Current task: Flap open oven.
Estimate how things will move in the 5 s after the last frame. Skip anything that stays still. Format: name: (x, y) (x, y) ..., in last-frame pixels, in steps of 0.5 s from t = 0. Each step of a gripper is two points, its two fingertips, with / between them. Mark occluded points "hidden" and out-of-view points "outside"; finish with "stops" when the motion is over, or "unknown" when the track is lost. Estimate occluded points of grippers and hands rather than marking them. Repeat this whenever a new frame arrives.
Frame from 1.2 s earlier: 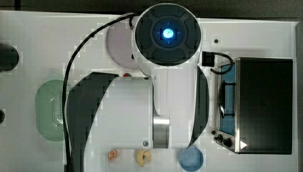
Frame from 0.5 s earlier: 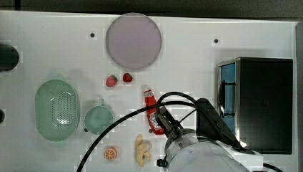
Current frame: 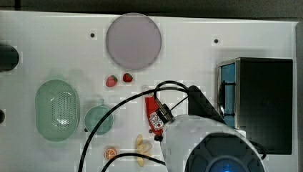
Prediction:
blue oven door with black handle: (227, 99) (227, 99) (227, 99) (227, 99) (227, 99) (227, 99) (227, 99) (221, 99) (213, 98) (206, 98) (202, 97)
gripper: (178, 133)/(170, 122) (185, 129)/(177, 122) (215, 117)/(206, 113) (237, 111)/(228, 108) (237, 107)/(229, 106) (236, 105)/(228, 104) (236, 104)/(228, 103) (232, 101)/(225, 101) (218, 99)/(211, 99) (195, 99)/(189, 100) (187, 103)/(181, 104)

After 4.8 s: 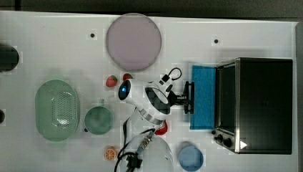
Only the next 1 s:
gripper: (189, 102)/(184, 103) (185, 102)/(180, 103) (183, 103)/(177, 101)

